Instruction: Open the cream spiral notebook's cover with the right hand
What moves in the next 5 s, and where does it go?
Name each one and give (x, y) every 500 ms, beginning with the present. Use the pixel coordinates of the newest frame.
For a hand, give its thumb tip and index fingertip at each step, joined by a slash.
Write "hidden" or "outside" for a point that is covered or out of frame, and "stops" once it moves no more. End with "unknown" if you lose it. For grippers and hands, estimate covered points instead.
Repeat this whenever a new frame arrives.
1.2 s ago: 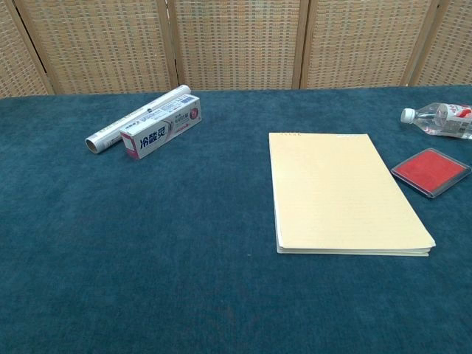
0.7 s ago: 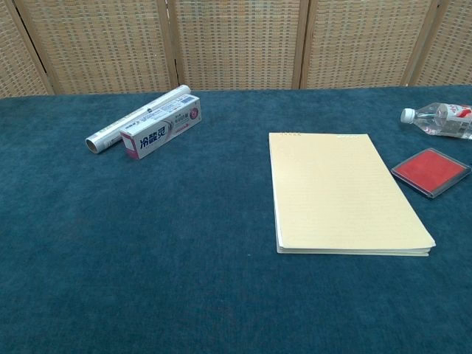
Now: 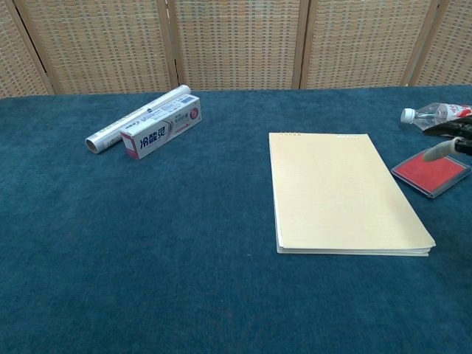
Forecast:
cream spiral notebook: (339, 194) (339, 194) (339, 194) (338, 193) (332, 189) (322, 179) (317, 178) (320, 183) (344, 213) (374, 262) (387, 260)
red ink pad: (431, 173) (431, 173) (431, 173) (431, 173) (431, 173) (431, 173) hidden (430, 172) (435, 173) (440, 176) (440, 176)
five-fingered robot hand: (471, 220)/(423, 158) (438, 242)/(389, 188) (425, 250)/(379, 203) (417, 252)/(373, 206) (402, 240)/(362, 196) (381, 210)/(346, 170) (370, 204)/(340, 175) (365, 187)/(356, 175) (403, 201)/(391, 185) (439, 222)/(421, 206) outside

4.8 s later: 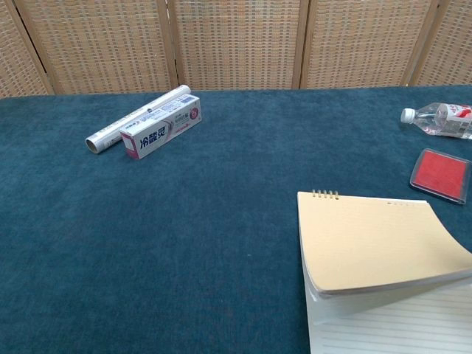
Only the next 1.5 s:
cream spiral notebook: (389, 284) (383, 225) (381, 206) (383, 245)
five-fingered robot hand: outside (453, 117)/(451, 92) (425, 57)/(423, 35) (419, 102)/(411, 49)

